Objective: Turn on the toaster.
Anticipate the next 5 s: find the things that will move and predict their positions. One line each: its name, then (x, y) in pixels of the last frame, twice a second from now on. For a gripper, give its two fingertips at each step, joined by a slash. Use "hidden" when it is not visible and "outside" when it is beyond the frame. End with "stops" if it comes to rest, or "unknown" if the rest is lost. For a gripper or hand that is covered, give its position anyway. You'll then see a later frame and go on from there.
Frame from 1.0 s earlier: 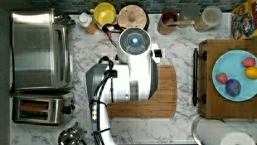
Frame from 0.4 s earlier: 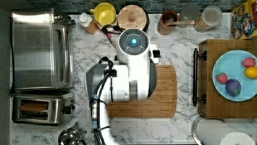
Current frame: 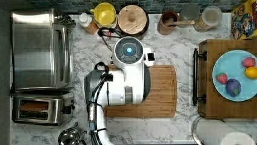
gripper: (128, 68)/(125, 66) (107, 81)/(104, 79) (84, 100)/(80, 100) (76, 109)/(72, 109) (70, 111)/(67, 111) (68, 110)/(65, 111) (70, 110)/(66, 111) (70, 110)/(67, 110) (71, 109)/(68, 109) (73, 108)/(69, 108) (75, 107)/(72, 107)

